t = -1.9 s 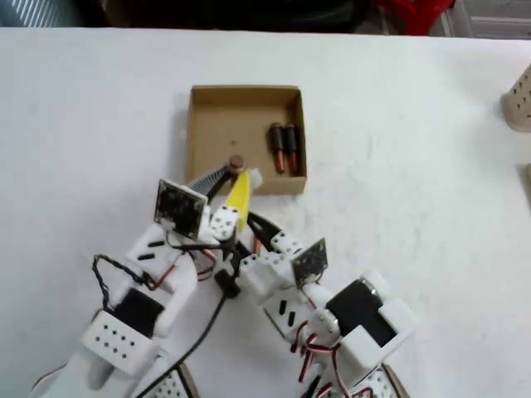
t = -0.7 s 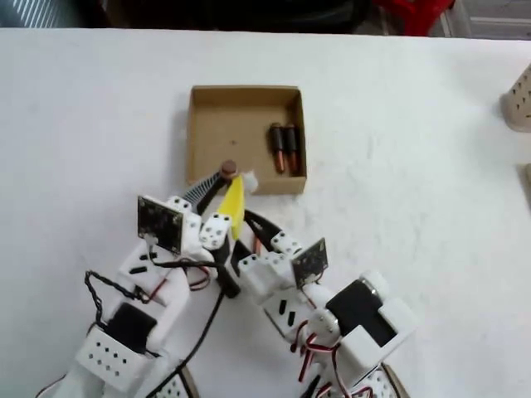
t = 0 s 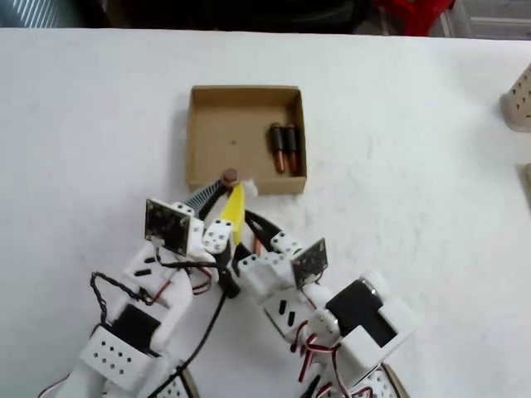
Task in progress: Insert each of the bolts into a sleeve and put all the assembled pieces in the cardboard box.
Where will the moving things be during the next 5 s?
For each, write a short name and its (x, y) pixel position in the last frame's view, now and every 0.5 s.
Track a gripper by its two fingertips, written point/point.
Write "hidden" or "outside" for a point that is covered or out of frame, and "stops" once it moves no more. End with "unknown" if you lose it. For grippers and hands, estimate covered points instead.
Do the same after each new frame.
copper-coloured bolt: (230, 182) (231, 196) (231, 203) (232, 211) (232, 214) (232, 216) (232, 217) (232, 217) (232, 217) (241, 213) (263, 197)
black sleeve: hidden hidden hidden (231, 221) (231, 222) (231, 222) (231, 222) (231, 222) (231, 222) (240, 217) (261, 201)
left gripper: (226, 181)/(241, 183) (226, 194)/(240, 197) (227, 199)/(242, 201) (224, 203)/(257, 213) (218, 203)/(265, 225) (210, 187)/(248, 199) (185, 159)/(192, 158) (173, 201)/(181, 201) (147, 218)/(154, 216) (153, 235)/(161, 234) (154, 245)/(163, 245)
right gripper: (226, 221)/(241, 214) (225, 221)/(241, 215) (224, 221)/(240, 215) (224, 221)/(240, 215) (224, 221)/(240, 214) (225, 221)/(241, 214) (225, 221)/(241, 214) (225, 221)/(241, 214) (225, 221)/(241, 214) (232, 215)/(249, 208) (254, 197)/(270, 194)

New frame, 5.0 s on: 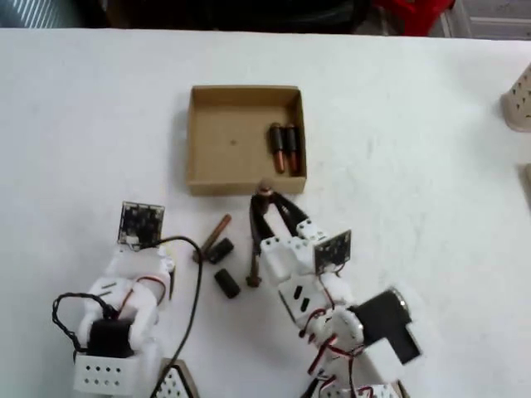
copper-coloured bolt: (263, 197) (284, 184) (289, 201) (296, 222) (296, 207) (297, 192) (291, 170) (272, 149) (260, 149) (256, 153) hidden
black sleeve: (261, 201) (282, 188) (289, 205) (296, 226) (296, 210) (297, 194) (295, 176) hidden hidden hidden hidden
right gripper: (254, 197)/(270, 194) (273, 186)/(291, 183) (280, 203)/(297, 199) (286, 227)/(305, 222) (287, 212)/(306, 207) (287, 197)/(307, 192) (280, 176)/(301, 171) (263, 152)/(281, 148) (251, 148)/(268, 145) (248, 152)/(265, 148) (247, 152)/(269, 147)

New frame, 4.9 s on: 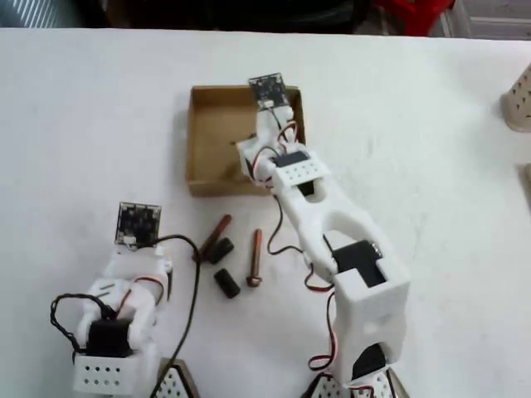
copper-coloured bolt: (212, 239) (212, 239) (212, 239) (212, 239) (212, 239) hidden hidden hidden (207, 235) (205, 233) (202, 231)
left gripper: (152, 255)/(160, 255) (152, 255)/(160, 255) (152, 255)/(160, 255) (152, 255)/(160, 255) (147, 256)/(156, 256) (127, 258)/(136, 258) (105, 261)/(113, 260) stops
right gripper: (246, 153)/(269, 148) (250, 149)/(272, 144) (251, 178)/(272, 168) (241, 228)/(254, 213) (229, 264)/(236, 244) (225, 270)/(230, 249) (223, 268)/(226, 246) (220, 264)/(222, 241) (217, 259)/(218, 237) (214, 256)/(215, 238) (237, 243)/(241, 230)

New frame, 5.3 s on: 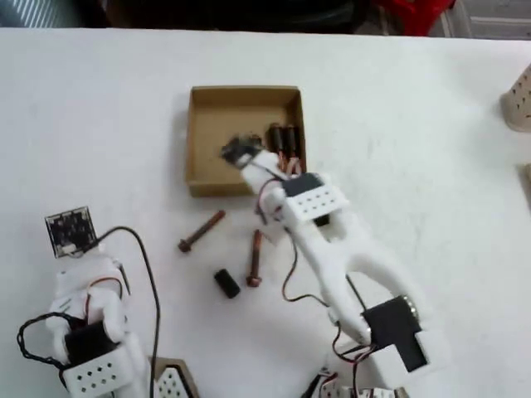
copper-coloured bolt: (202, 231) (202, 231) (202, 231) (202, 231) (202, 231) (202, 231) (202, 231) (202, 231) (202, 231) (191, 212) (189, 204)
left gripper: (105, 261)/(113, 260) (105, 261)/(113, 260) (105, 261)/(113, 260) (107, 260)/(116, 258) (115, 257)/(123, 255) (127, 250)/(135, 248) (144, 243)/(153, 242) (197, 237)/(207, 238) (191, 231)/(208, 234) (173, 209)/(187, 203) (175, 205)/(189, 196)
right gripper: (274, 227)/(284, 216) (333, 233)/(347, 227) (337, 238)/(351, 230) (335, 236)/(349, 228) (338, 233)/(351, 224) stops

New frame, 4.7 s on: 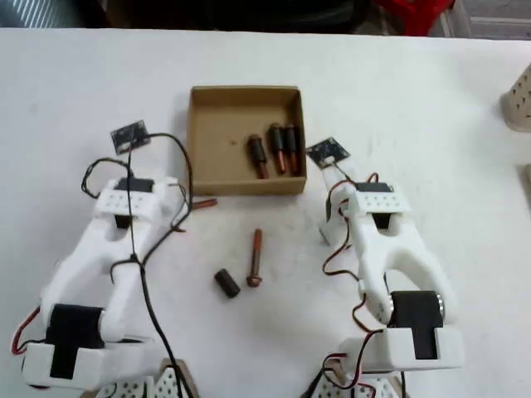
copper-coloured bolt: (189, 206) (189, 203) (189, 200) (187, 197) (180, 200) (179, 204) (183, 213) (188, 223) (189, 224) (192, 226) (193, 227)
left gripper: (168, 204)/(182, 196) (179, 206)/(194, 197) (190, 207)/(206, 198) (187, 202)/(204, 193) (166, 201)/(181, 191) (164, 202)/(179, 192) (168, 206)/(182, 196) (171, 209)/(185, 199) (176, 203)/(194, 199) (183, 216)/(204, 216) (186, 220)/(210, 217)

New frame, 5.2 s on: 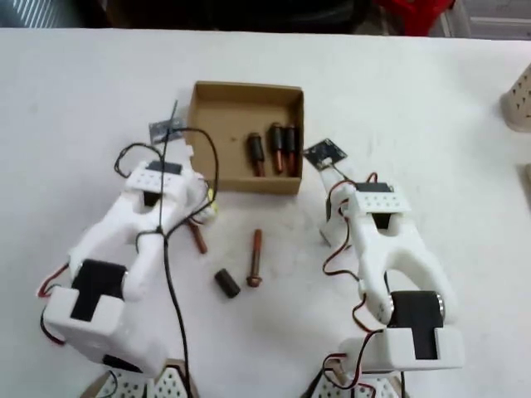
copper-coloured bolt: (193, 227) (196, 225) (187, 225) (180, 225) (174, 224) stops
left gripper: (186, 218)/(212, 212) (190, 214)/(204, 212) (183, 215)/(194, 214) (176, 215)/(187, 214) (170, 214)/(181, 213) (170, 214)/(181, 213) (170, 214)/(181, 213) (170, 214)/(181, 213) (170, 213)/(181, 213) (170, 213)/(181, 212) (168, 209)/(179, 209)
right gripper: (339, 232)/(352, 224) (339, 232)/(352, 224) (336, 233)/(349, 225) (320, 234)/(335, 227) (293, 220)/(309, 214) (254, 204)/(271, 198) (251, 198)/(269, 193) (257, 191)/(275, 187) (258, 192)/(276, 188) (252, 198)/(270, 193) (248, 200)/(266, 196)

